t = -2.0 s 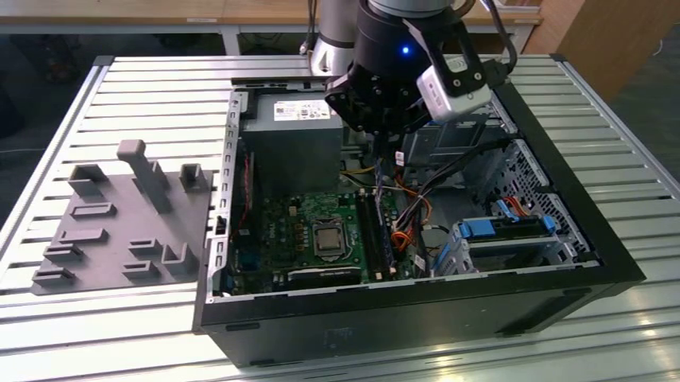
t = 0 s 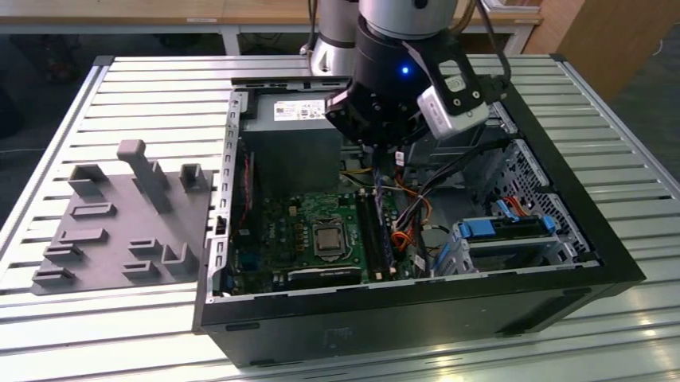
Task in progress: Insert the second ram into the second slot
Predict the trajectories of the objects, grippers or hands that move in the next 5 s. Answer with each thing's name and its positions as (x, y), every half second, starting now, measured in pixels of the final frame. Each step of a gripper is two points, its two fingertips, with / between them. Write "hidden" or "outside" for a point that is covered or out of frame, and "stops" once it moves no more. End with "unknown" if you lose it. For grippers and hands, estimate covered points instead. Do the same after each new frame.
RAM stick: (379, 202) (379, 203) (379, 205) (379, 206) (378, 207) (378, 209) (377, 210) (376, 212) stops
black robot gripper: (375, 195)/(382, 195) (375, 197)/(382, 197) (375, 198)/(382, 198) (374, 200)/(382, 200) (374, 201)/(381, 201) (373, 202)/(381, 202) (373, 204)/(380, 204) (372, 206)/(380, 206) stops

